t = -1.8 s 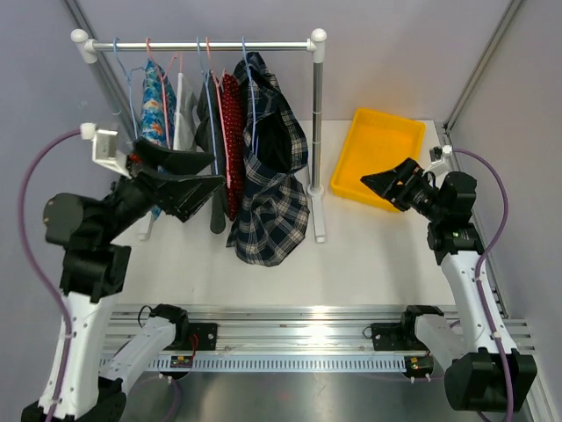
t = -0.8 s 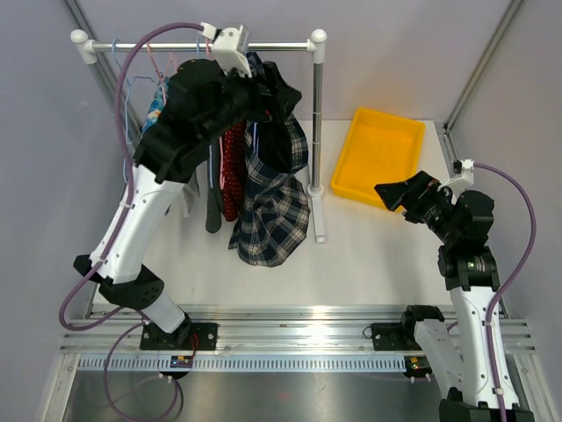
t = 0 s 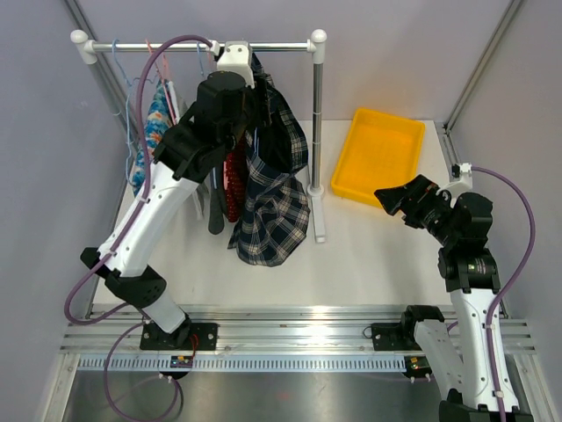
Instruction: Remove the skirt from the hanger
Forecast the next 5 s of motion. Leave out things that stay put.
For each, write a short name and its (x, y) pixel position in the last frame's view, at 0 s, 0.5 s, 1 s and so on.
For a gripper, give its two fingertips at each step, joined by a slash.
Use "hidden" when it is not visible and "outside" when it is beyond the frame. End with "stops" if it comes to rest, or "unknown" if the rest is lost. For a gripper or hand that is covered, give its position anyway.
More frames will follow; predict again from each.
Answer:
dark plaid skirt: (270, 170) (263, 170) (251, 175) (246, 182) (253, 182) (263, 181) (281, 173) (281, 174) (277, 183) stops
dark grey dotted skirt: (216, 153) (212, 152) (206, 152) (204, 153) (208, 153) (215, 153) (225, 153) (222, 155) (218, 154) (216, 149) (214, 149)
blue floral skirt: (154, 143) (160, 142) (162, 146) (160, 150) (161, 146) stops
blue wire hanger: (253, 105) (251, 103) (245, 103) (242, 106) (249, 105) (256, 105) (258, 111) (233, 119) (212, 136) (204, 156) (195, 165)
robot's left gripper: (243, 103)/(265, 103) (255, 107)/(256, 107) (239, 95)/(239, 95) (244, 101)/(244, 101) (250, 106)/(250, 106) (259, 94)/(259, 94) (263, 95)/(264, 95) (248, 103)/(248, 103) (197, 125)/(197, 125) (199, 149)/(200, 149) (187, 156)/(187, 156)
robot's right gripper: (377, 192)/(398, 201) (377, 194)/(397, 204) (379, 174)/(401, 177) (313, 181)/(333, 169) (271, 213)/(294, 192) (226, 251)/(262, 227) (232, 229)/(273, 215) (261, 246)/(299, 244) (308, 215)/(341, 213) (254, 224)/(282, 216) (261, 226)/(287, 222)

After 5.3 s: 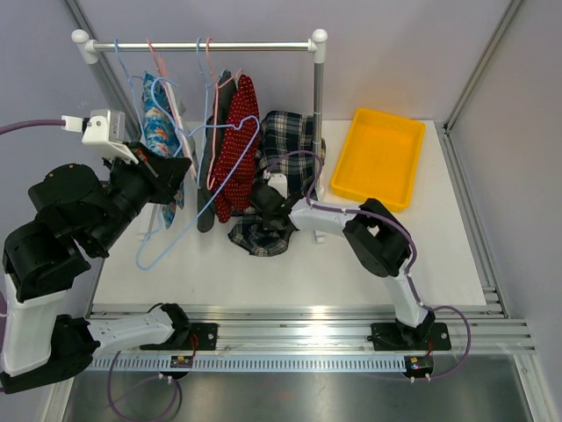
dark plaid skirt: (279, 182) (308, 205) (384, 185) (391, 123) (377, 159) stops
red polka-dot skirt: (236, 149) (237, 153) (236, 149) (236, 152) (234, 151) (238, 151) (236, 150) (239, 146) (235, 149) (237, 146) (245, 131)
blue wire hanger: (193, 169) (202, 163) (225, 148) (230, 131) (240, 120) (277, 110) (289, 98) (285, 111) (292, 103) (289, 112) (291, 106)
pink wire hanger: (220, 110) (219, 111) (219, 111) (219, 111) (218, 111) (219, 113) (219, 113) (221, 113) (220, 113) (221, 109) (234, 88)
robot's left gripper: (190, 159)/(190, 159) (188, 159)/(188, 159) (230, 143)/(230, 143) (237, 116)/(238, 116) (248, 108)/(248, 108) (284, 103)/(286, 103) (223, 102)/(258, 105) (214, 114)/(234, 114) (212, 113)/(231, 113) (219, 120)/(231, 120) (236, 97)/(236, 97)
robot's right gripper: (273, 224)/(273, 224) (287, 239)/(287, 239) (408, 128)/(408, 128) (417, 77)/(417, 78) (382, 162)/(393, 165) (370, 178)/(398, 191) (371, 180)/(399, 192) (372, 188)/(400, 200) (372, 195)/(400, 207) (372, 200)/(401, 211) (366, 192)/(395, 199)

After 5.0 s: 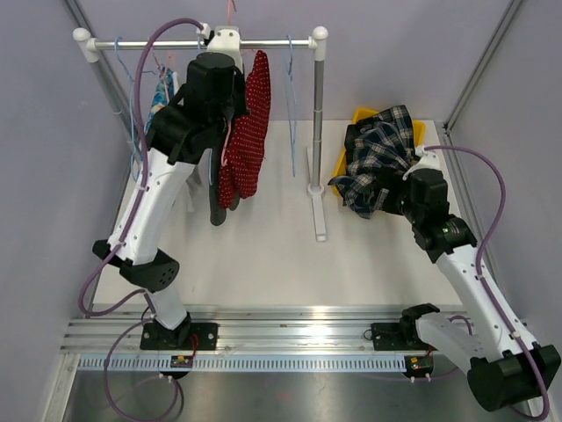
red polka-dot skirt: (246, 130) (238, 148) (234, 153) (227, 156) (226, 167) (248, 185) (345, 192) (392, 149) (372, 160) (366, 164) (366, 164)
dark grey dotted skirt: (223, 148) (219, 154) (214, 145) (214, 148) (211, 151) (215, 150) (218, 152) stops
blue floral skirt: (158, 141) (160, 148) (161, 151) (161, 151) (161, 153) (158, 149) (157, 148) (156, 144) (155, 142) (151, 143) (150, 147)
blue wire hanger: (291, 105) (283, 107) (303, 97) (288, 98) (294, 107) (288, 105) (291, 102) (298, 100) (294, 104) (302, 93) (315, 86)
pink wire hanger: (235, 86) (232, 92) (226, 98) (221, 102) (219, 104) (198, 89) (210, 125) (221, 142) (240, 114) (258, 91) (270, 104)
robot's left gripper: (237, 93)/(237, 93) (229, 98)/(230, 98) (225, 106)/(225, 106) (221, 110)/(222, 110) (217, 112)/(217, 112) (200, 94)/(200, 94) (212, 145)/(212, 145) (220, 148)/(220, 148) (238, 120)/(238, 120) (261, 94)/(262, 94) (237, 107)/(275, 109)
robot's right gripper: (364, 188)/(393, 194) (259, 186)/(289, 165) (224, 207)/(252, 186) (214, 197)/(222, 191) (247, 231)/(247, 231) (302, 257)/(302, 257) (344, 146)/(344, 146) (433, 53)/(433, 53) (371, 135)/(402, 141) (363, 175)/(392, 184) (368, 186)/(397, 194)

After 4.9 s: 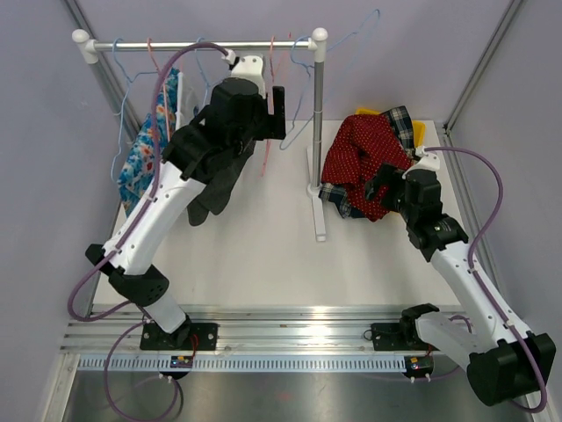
dark grey dotted skirt: (220, 153) (217, 153) (218, 153) (214, 151) (201, 154) (207, 159) (202, 165) (200, 162) (198, 162) (202, 161) (197, 160)
blue wire hanger: (323, 79) (289, 107) (297, 107) (298, 105) (300, 105) (296, 105) (300, 106) (297, 107) (300, 107) stops
pink wire hanger: (272, 102) (264, 111) (270, 106) (273, 106) (273, 104) (274, 105) (276, 104) (275, 108) (277, 107) (272, 110) (273, 106)
blue wire hanger: (210, 111) (206, 111) (207, 110) (202, 106) (189, 97) (190, 104) (186, 109) (186, 108) (180, 109) stops
robot's left gripper: (246, 114)/(280, 117) (149, 95)/(193, 88) (175, 100)/(209, 97) (207, 110)/(207, 110) (193, 93)/(193, 93) (195, 99)/(195, 99) (193, 106)/(193, 106) (197, 104)/(197, 104) (185, 104)/(185, 104) stops
robot's right gripper: (367, 184)/(396, 192) (372, 192)/(401, 200) (372, 193)/(401, 202) (371, 194)/(400, 202) (314, 173)/(340, 159) (208, 220)/(234, 191) (187, 214)/(214, 187) (191, 197)/(191, 197) (189, 238)/(214, 210) (177, 244)/(204, 213) (189, 235)/(216, 206)

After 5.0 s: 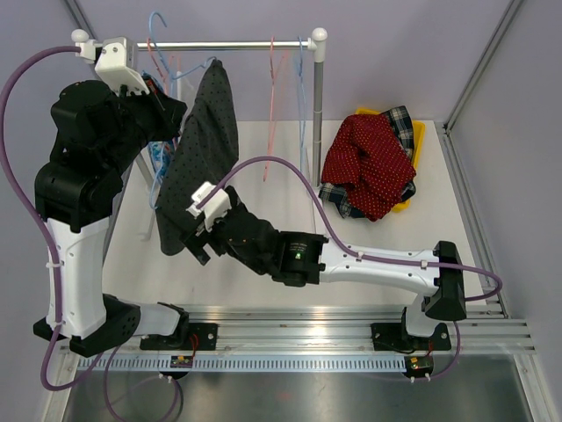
dark grey dotted skirt: (197, 160) (197, 158) (216, 176) (236, 254) (320, 285) (405, 205) (366, 135) (358, 141) (356, 146) stops
blue wire hanger: (177, 107) (178, 109) (180, 115) (174, 108) (174, 116) (182, 116) (189, 113) (218, 104) (235, 103) (238, 103) (234, 107)
robot's left gripper: (184, 104)/(184, 104) (185, 104)/(185, 104) (181, 111)/(181, 111) (175, 95)/(175, 95) (176, 112)/(176, 112) (186, 112)/(186, 112) (192, 109)/(193, 109) (216, 85)/(216, 85) (231, 106)/(242, 107) (113, 103)/(154, 95) (130, 128)/(163, 123)
robot's right gripper: (187, 235)/(214, 206) (185, 215)/(190, 211) (233, 244)/(233, 244) (259, 286)/(259, 286) (331, 225)/(331, 225) (412, 109)/(412, 109) (422, 50)/(427, 50) (376, 164)/(406, 169) (380, 167)/(411, 177) (378, 181)/(409, 191) (379, 190)/(409, 200)

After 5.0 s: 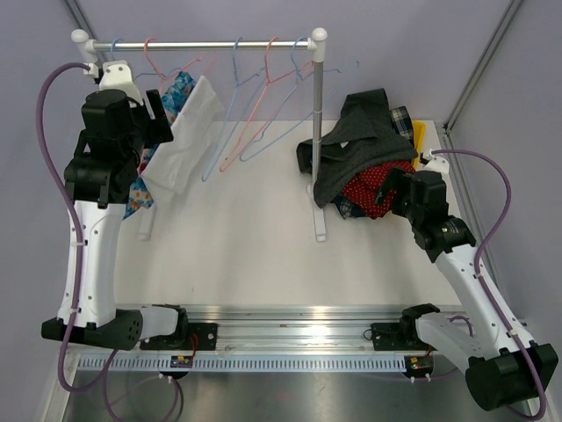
white skirt: (182, 143) (180, 143) (177, 132) (171, 147) (174, 163) (177, 162) (178, 165) (202, 185) (258, 249) (323, 187) (350, 143)
pink wire hanger: (266, 105) (274, 104) (270, 107) (272, 104) (270, 102) (271, 105) (273, 106) (272, 107) (278, 109) (275, 101) (279, 90)
blue wire hanger: (234, 107) (243, 104) (237, 101) (239, 105) (241, 106) (246, 109) (245, 109) (247, 109) (251, 109) (250, 107) (252, 102)
pink wire hanger: (170, 105) (167, 104) (155, 99) (145, 93) (155, 109) (154, 115) (155, 119) (160, 124) (150, 117) (151, 123) (157, 125)
robot's left gripper: (129, 127)/(163, 121) (144, 121)/(168, 116) (166, 118)/(167, 118) (150, 105)/(150, 104) (159, 120)/(160, 120) (157, 127)/(158, 127) (158, 130)/(158, 130) (162, 134)/(162, 134) (151, 126)/(151, 126) (156, 134)/(156, 134) (163, 133)/(163, 133)
robot's right gripper: (378, 190)/(409, 200) (377, 191)/(407, 200) (374, 185)/(406, 192) (274, 181)/(304, 152) (182, 237)/(208, 202) (158, 225)/(186, 192) (174, 210)/(174, 210) (242, 250)/(242, 250) (278, 239)/(278, 239) (364, 126)/(364, 126) (383, 87)/(407, 89)

